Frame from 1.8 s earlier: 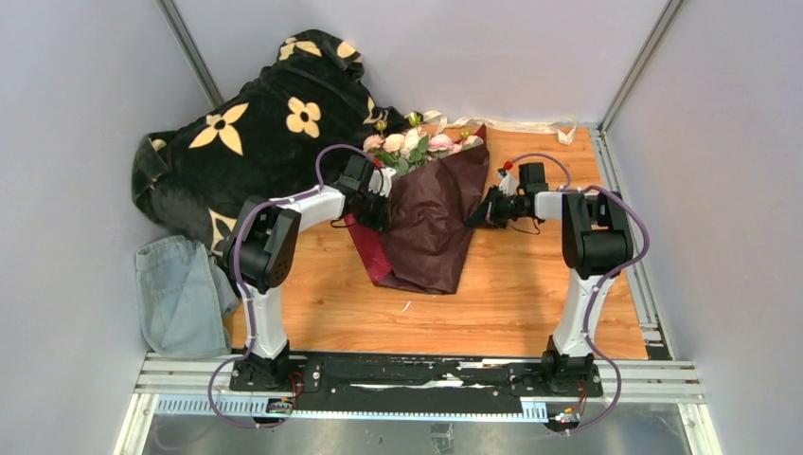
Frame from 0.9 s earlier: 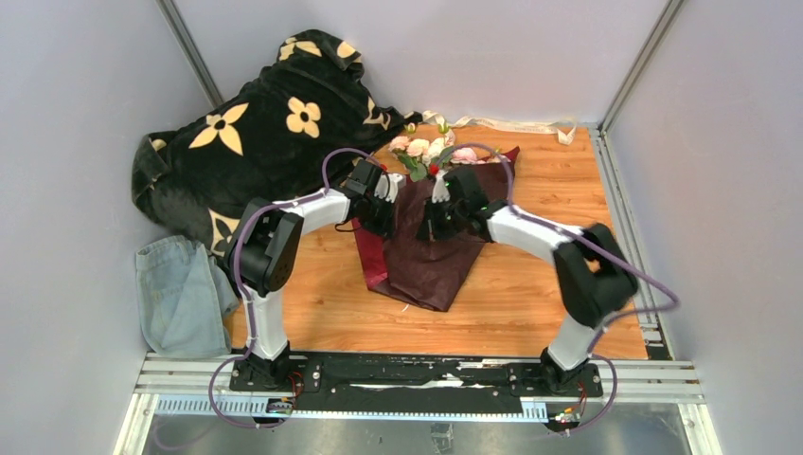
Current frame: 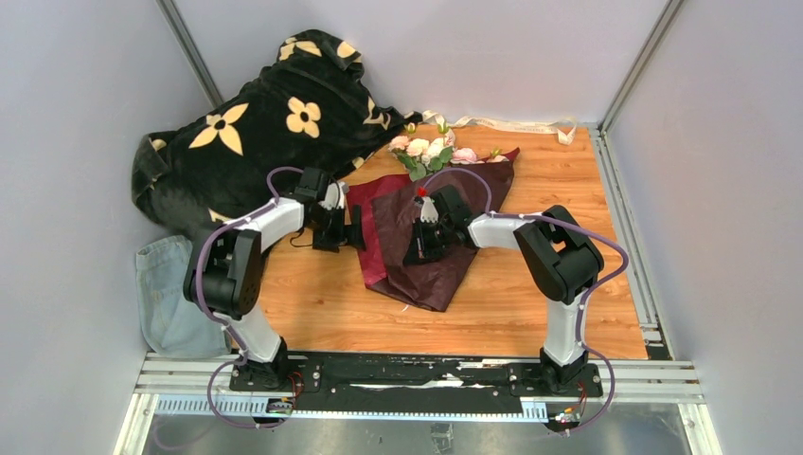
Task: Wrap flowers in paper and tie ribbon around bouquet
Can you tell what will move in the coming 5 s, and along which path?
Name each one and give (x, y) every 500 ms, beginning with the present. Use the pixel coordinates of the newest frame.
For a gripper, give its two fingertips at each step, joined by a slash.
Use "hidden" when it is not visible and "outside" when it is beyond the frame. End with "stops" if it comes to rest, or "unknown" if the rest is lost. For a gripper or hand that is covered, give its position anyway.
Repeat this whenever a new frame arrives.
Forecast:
robot's left gripper: (339, 251)/(366, 248) (354, 296)/(381, 290) (369, 292)/(382, 288) (371, 288)/(372, 288) (375, 274)/(375, 274) (405, 258)/(405, 258) (382, 267)/(395, 271) (368, 287)/(390, 283) (368, 283)/(381, 280) (377, 276)/(377, 276) (408, 262)/(408, 262)

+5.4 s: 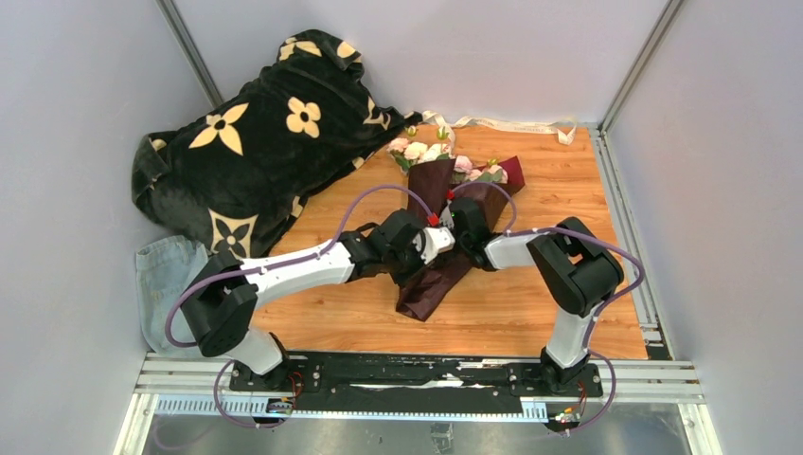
maroon wrapping paper: (449, 230) (447, 237) (446, 243) (442, 246) (440, 248) (440, 248) (454, 247) (462, 246) (461, 246) (461, 246) (450, 249)
bunch of pink flowers: (440, 158) (439, 165) (434, 173) (412, 183) (401, 187) (401, 186) (415, 184) (423, 182) (423, 182) (422, 182) (409, 186)
robot's left gripper: (419, 277)/(419, 277) (417, 293)/(417, 293) (422, 301)/(422, 301) (441, 324)/(441, 324) (441, 323)/(441, 323) (441, 321)/(441, 321) (460, 285)/(451, 313) (459, 283)/(459, 288) (476, 275)/(475, 294) (477, 276)/(475, 296) (470, 277)/(469, 296)
robot's right gripper: (405, 255)/(405, 255) (445, 225)/(447, 226) (471, 261)/(474, 262) (456, 245)/(457, 245) (448, 230)/(464, 228) (440, 249)/(440, 249) (467, 245)/(467, 245) (468, 242)/(468, 242) (468, 242)/(470, 242) (510, 235)/(523, 239) (481, 259)/(481, 259)

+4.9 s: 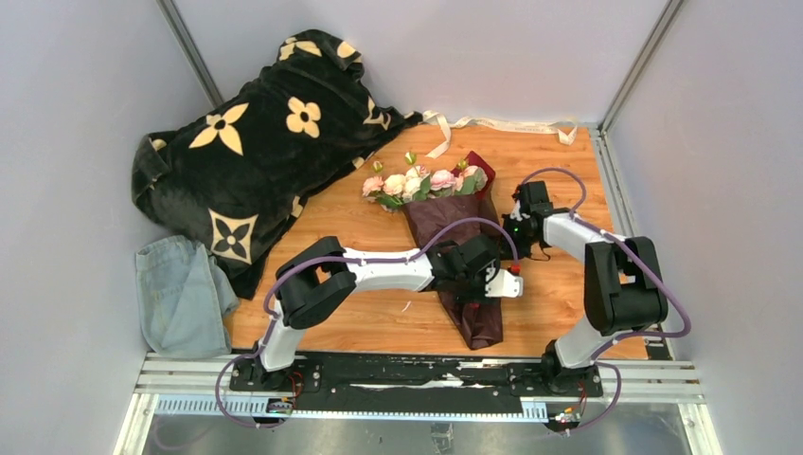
maroon wrapping paper: (460, 246) (429, 254) (424, 254) (424, 254) (425, 253) (426, 252) stops
bunch of pink flowers: (422, 182) (383, 194) (375, 196) stops
robot's left gripper: (476, 276)/(474, 296) (444, 281)/(442, 300) (443, 279)/(442, 300) (447, 278)/(445, 300) (476, 300)/(473, 322) (435, 281)/(446, 307) (436, 305)/(445, 320) (451, 312)/(451, 312) (456, 312)/(461, 320) (440, 286)/(440, 309) (417, 247)/(426, 261)
robot's right gripper: (495, 258)/(496, 258) (448, 269)/(448, 269) (446, 246)/(459, 247) (436, 271)/(436, 271) (436, 273)/(436, 273) (436, 272)/(436, 272) (439, 268)/(439, 268) (440, 265)/(440, 265) (442, 263)/(442, 263) stops

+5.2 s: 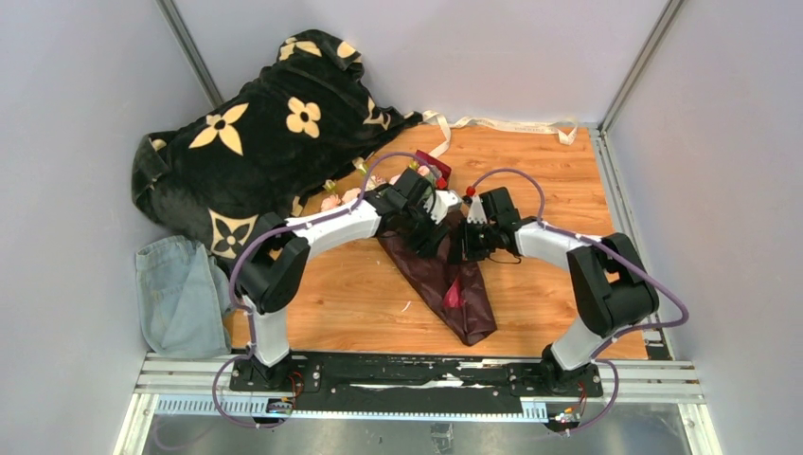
bunch of pink flowers: (376, 190) (376, 189) (375, 189) (372, 187) (369, 184) (368, 184) (368, 184) (372, 184) (396, 195) (413, 192) (422, 187)
robot's left gripper: (425, 241)/(436, 255) (430, 240)/(442, 253) (430, 240)/(441, 253) (428, 237)/(439, 251) (426, 231)/(437, 246) (424, 229)/(435, 244) (424, 230)/(435, 244) (421, 225)/(434, 243) (370, 205)/(380, 220) (353, 233)/(363, 244) (372, 196)/(385, 207)
robot's right gripper: (449, 260)/(449, 260) (449, 277)/(462, 274) (458, 311)/(469, 307) (486, 309)/(486, 309) (499, 301)/(505, 303) (466, 275)/(480, 273) (462, 257)/(477, 255) (459, 264)/(459, 264) (459, 290)/(459, 290) (455, 296)/(455, 296) (450, 290)/(450, 290)

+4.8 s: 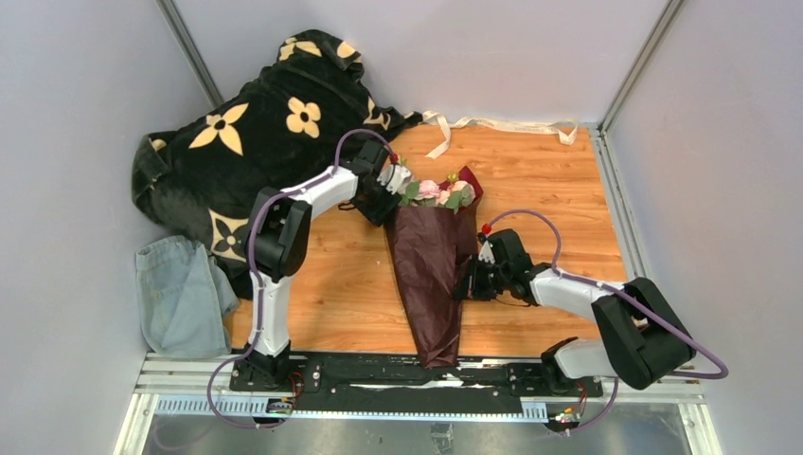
bunch of pink flowers: (423, 190) (420, 183) (418, 177) (418, 174) stops
robot's left gripper: (370, 214)/(381, 224) (371, 193)/(382, 203) (430, 234)/(438, 243) (438, 229)/(449, 239) stops
robot's right gripper: (454, 296)/(454, 296) (448, 287)/(448, 287) (447, 288)/(448, 288) (457, 257)/(462, 258) (459, 216)/(459, 216) (495, 185)/(495, 185) (559, 123)/(573, 133) (551, 128)/(568, 139) (561, 107)/(581, 119) (558, 121)/(566, 128) (551, 136)/(551, 136)

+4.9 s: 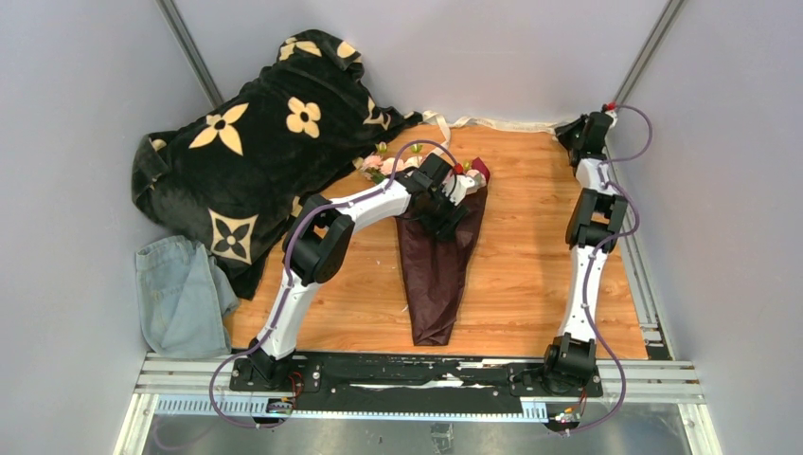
maroon wrapping paper: (439, 250) (439, 250) (439, 250) (439, 250) (439, 250) (439, 250) (439, 250) (438, 248) (436, 243) (434, 237) (433, 234)
bunch of pink flowers: (418, 168) (418, 168) (418, 168) (418, 168) (418, 168) (418, 168) (418, 168) (416, 167) (412, 161) (408, 156) (405, 153)
cream ribbon: (497, 126) (491, 152) (502, 204) (524, 256) (524, 256) (523, 255) (517, 252) (512, 252) stops
robot's left gripper: (440, 226)/(451, 239) (440, 225)/(451, 238) (439, 225)/(450, 238) (439, 225)/(450, 238) (439, 225)/(450, 238) (439, 225)/(450, 238) (439, 225)/(450, 238) (438, 224)/(449, 237) (437, 224)/(448, 237) (437, 222)/(447, 234) (489, 270)/(481, 290)
robot's right gripper: (556, 130)/(556, 130) (535, 183)/(535, 183) (557, 227)/(557, 227) (587, 233)/(604, 239) (527, 293)/(547, 303) (527, 299)/(546, 312) (485, 283)/(486, 283) (465, 265)/(489, 272) (445, 267)/(460, 274) (448, 270)/(448, 270) (447, 250)/(447, 250)

